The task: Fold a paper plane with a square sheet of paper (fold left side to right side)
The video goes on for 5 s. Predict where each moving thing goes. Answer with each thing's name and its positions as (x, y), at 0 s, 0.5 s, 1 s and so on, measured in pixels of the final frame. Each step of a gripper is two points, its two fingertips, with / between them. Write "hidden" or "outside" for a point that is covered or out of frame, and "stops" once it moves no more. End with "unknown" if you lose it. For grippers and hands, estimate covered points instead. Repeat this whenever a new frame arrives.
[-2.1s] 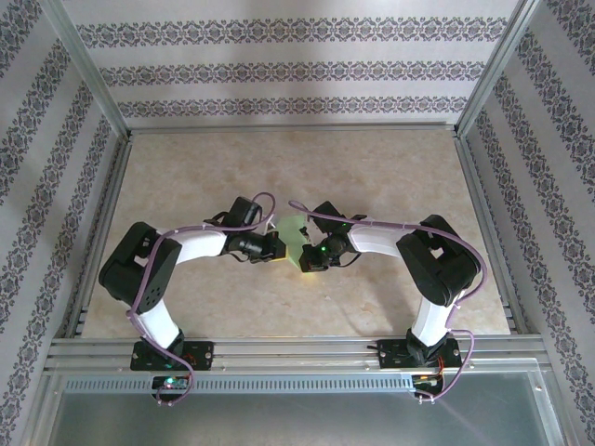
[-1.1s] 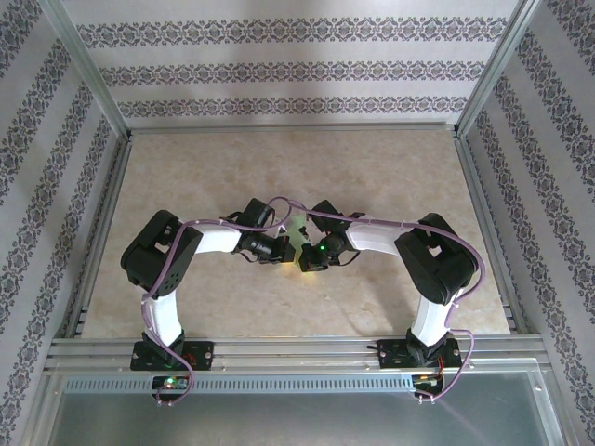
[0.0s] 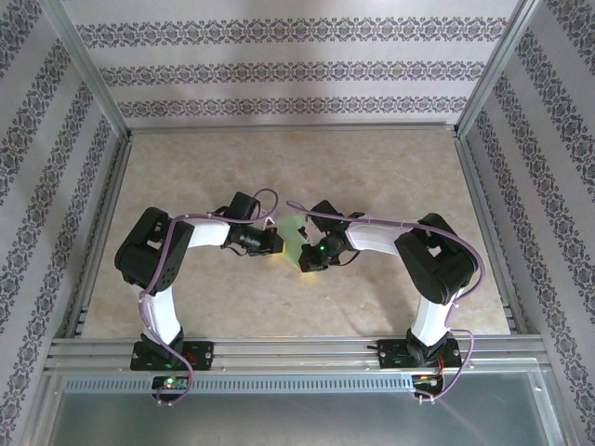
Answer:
robot's left gripper: (283, 251)/(284, 250) (265, 236)/(265, 236) (289, 252)/(290, 252) (291, 257)/(292, 257) (291, 254)/(291, 254) (292, 254)/(293, 254) (292, 254)/(292, 254) (292, 253)/(293, 253) (293, 254)/(293, 254) (293, 254)/(293, 254) (292, 239)/(300, 238)
robot's right gripper: (304, 272)/(304, 272) (304, 272)/(304, 272) (304, 272)/(304, 272) (303, 272)/(304, 271) (305, 269)/(305, 269) (298, 263)/(299, 263) (297, 262)/(297, 262) (298, 264)/(299, 264) (305, 271)/(306, 271) (322, 275)/(322, 275) (323, 245)/(329, 246)

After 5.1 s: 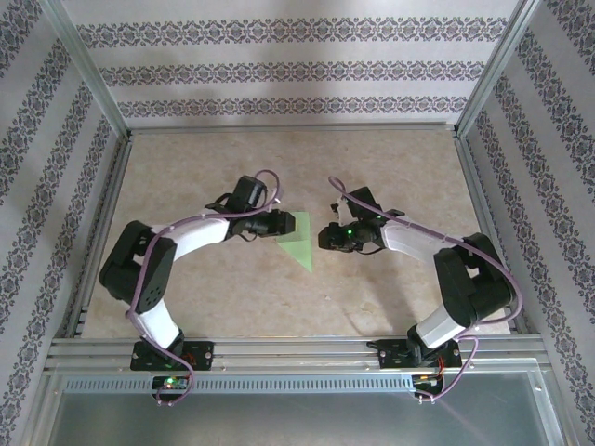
robot's left gripper: (287, 229)/(295, 228) (260, 234)/(269, 231) (264, 238)/(274, 233) (276, 234)/(286, 228) (288, 230)/(293, 227) (291, 227)/(294, 224) (293, 224)/(295, 222) (293, 221)/(295, 219) stops
robot's right gripper: (319, 245)/(326, 246) (300, 240)/(308, 240) (305, 240)/(305, 240) (308, 238)/(308, 238) (309, 237)/(309, 237) (311, 242)/(321, 239) (298, 268)/(309, 261) (300, 262)/(310, 255) (304, 259)/(315, 251) stops

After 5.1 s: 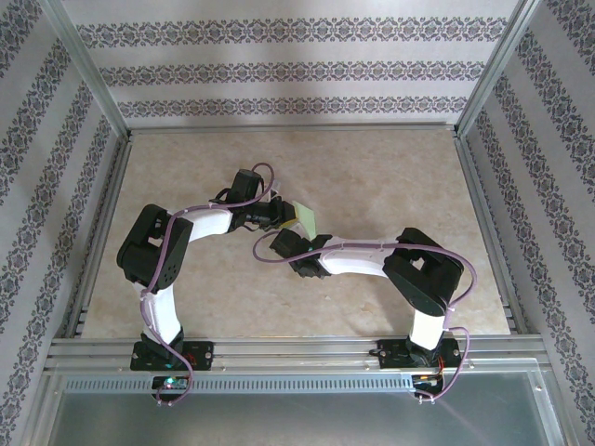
robot's left gripper: (296, 219)/(298, 218) (286, 214)/(292, 210) (253, 208)/(261, 203) (277, 236)/(284, 232) (290, 237)/(299, 232) (296, 236)/(306, 232) stops
robot's right gripper: (308, 256)/(312, 254) (314, 255)/(314, 255) (314, 255)/(314, 255) (312, 257)/(312, 257) (311, 256)/(311, 256) (310, 256)/(310, 256) (310, 256)/(310, 256) (308, 252)/(313, 252) (314, 233)/(320, 235) (306, 238)/(311, 240) (310, 240)/(310, 240)

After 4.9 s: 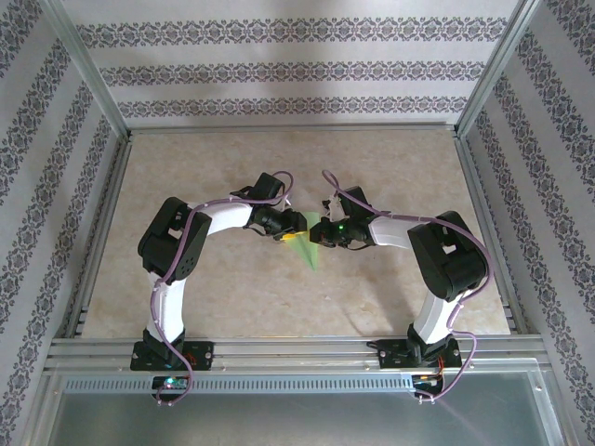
robot's left gripper: (295, 236)/(306, 232) (295, 236)/(306, 232) (295, 236)/(306, 232) (295, 236)/(306, 232) (293, 233)/(308, 228) (302, 222)/(302, 222) (304, 234)/(304, 234) stops

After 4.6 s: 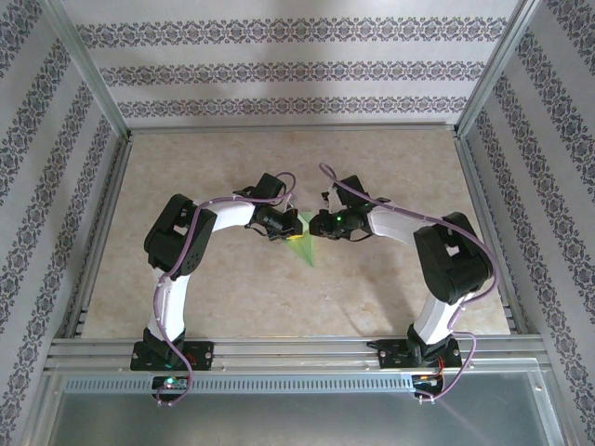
robot's right gripper: (311, 232)/(315, 233) (309, 238)/(309, 238) (303, 255)/(303, 255) (303, 260)/(304, 260) (305, 264)/(305, 264) (305, 265)/(306, 266) (306, 266)/(307, 267) (306, 268)/(307, 268) (309, 273)/(309, 273) (314, 276)/(315, 276) (306, 254)/(306, 254)

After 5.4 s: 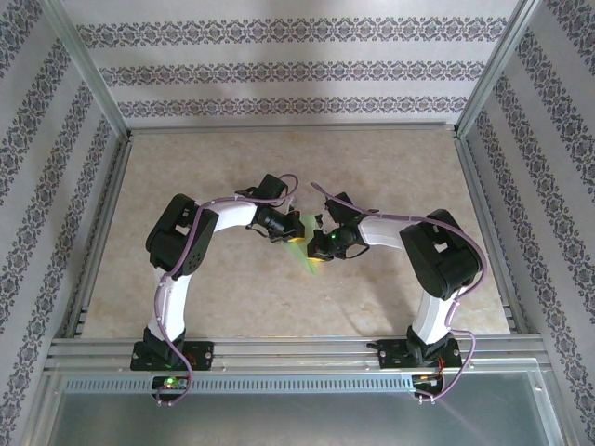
robot's left gripper: (303, 239)/(303, 238) (303, 237)/(305, 236) (302, 226)/(304, 225) (289, 204)/(291, 204) (287, 207)/(287, 207) (310, 230)/(311, 230) stops
robot's right gripper: (308, 257)/(309, 257) (307, 258)/(308, 258) (306, 256)/(306, 256) (307, 258)/(308, 258) (315, 260)/(315, 260) (316, 261)/(317, 261) (318, 261)/(318, 261) (308, 244)/(308, 244) (306, 247)/(306, 248) (306, 249)/(306, 249) (310, 259)/(311, 260)

